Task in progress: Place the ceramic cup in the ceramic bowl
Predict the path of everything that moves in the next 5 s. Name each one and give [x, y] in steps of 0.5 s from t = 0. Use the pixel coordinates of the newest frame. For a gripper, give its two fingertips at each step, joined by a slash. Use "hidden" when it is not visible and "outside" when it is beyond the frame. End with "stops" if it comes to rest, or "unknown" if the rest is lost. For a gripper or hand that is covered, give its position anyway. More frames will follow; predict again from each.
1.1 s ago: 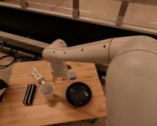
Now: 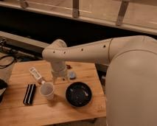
translucent white cup: [47, 91] [47, 91] [47, 91] [47, 91] [47, 91] [47, 91] [47, 91] [47, 91] [48, 91] [51, 90] [54, 89]
robot's right gripper: [54, 84]/[69, 82] [54, 84]/[69, 82] [53, 85]/[68, 83] [52, 85]/[67, 83] [50, 86]/[65, 83] [49, 86]/[64, 83] [48, 87]/[63, 82] [47, 87]/[62, 83] [48, 88]/[63, 84] [47, 93]/[61, 90] [52, 91]/[57, 90]

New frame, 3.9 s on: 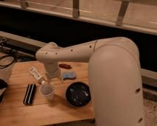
translucent white cup: [47, 91] [50, 90] [53, 90] [57, 89] [60, 88] [63, 87] [66, 87] [69, 86] [72, 85] [75, 85] [78, 84]
black ceramic bowl: [79, 95] [80, 95] [80, 95] [81, 95] [82, 95] [83, 95] [83, 95] [84, 95] [85, 95] [86, 96] [86, 96]
robot's right gripper: [48, 87]/[62, 83] [47, 92]/[61, 89] [51, 92]/[59, 90] [55, 91]/[57, 90] [58, 90]/[61, 89] [66, 90]/[68, 90] [71, 92]/[73, 92] [70, 85]/[72, 85] [78, 79]/[80, 79] [80, 84]/[83, 84] [83, 86]/[86, 86]

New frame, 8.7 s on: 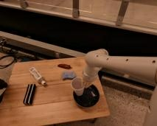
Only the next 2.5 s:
translucent white cup: [78, 86] [79, 87] [83, 89] [89, 90] [88, 90] [87, 89]
robot's right gripper: [83, 87]/[85, 87] [83, 88]/[87, 88] [83, 89]/[97, 92] [87, 90]/[101, 95] [90, 90]/[96, 92] [85, 86]/[98, 90]

